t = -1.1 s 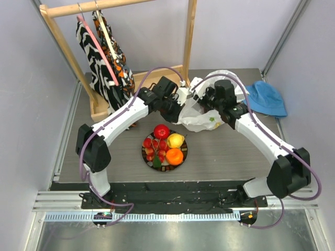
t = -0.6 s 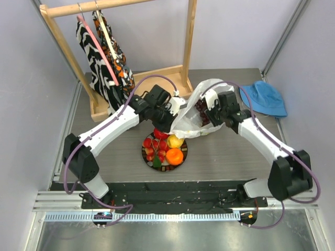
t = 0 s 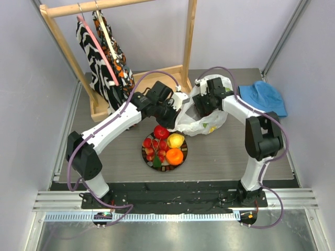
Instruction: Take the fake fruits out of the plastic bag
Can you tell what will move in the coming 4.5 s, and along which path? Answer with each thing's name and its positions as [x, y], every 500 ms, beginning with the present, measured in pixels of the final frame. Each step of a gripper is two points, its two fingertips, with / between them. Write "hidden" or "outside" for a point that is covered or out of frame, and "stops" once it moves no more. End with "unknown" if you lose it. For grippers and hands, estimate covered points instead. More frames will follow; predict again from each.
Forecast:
white plastic bag: [203, 106] [203, 106] [208, 104] [215, 115] [215, 116] [217, 118] [217, 117] [216, 117] [216, 112] [216, 101]
bunch of dark red grapes: [206, 111] [201, 107] [205, 103] [208, 98] [190, 114] [173, 125] [166, 136] [163, 140] stops
robot's left gripper: [174, 128]/[174, 128] [174, 127]/[174, 127] [178, 113]/[178, 113] [177, 93]/[177, 93] [161, 76]/[177, 87] [141, 70]/[159, 81] [133, 74]/[152, 84] [138, 79]/[155, 91] [132, 110]/[143, 126] [104, 136]/[122, 144]
robot's right gripper: [199, 112]/[211, 106] [205, 110]/[207, 109] [207, 105]/[209, 104] [210, 97]/[213, 95] [195, 108]/[196, 106] [174, 128]/[175, 126] [164, 140]/[170, 135] [177, 126]/[186, 119] [203, 139]/[213, 133] [206, 108]/[221, 102]

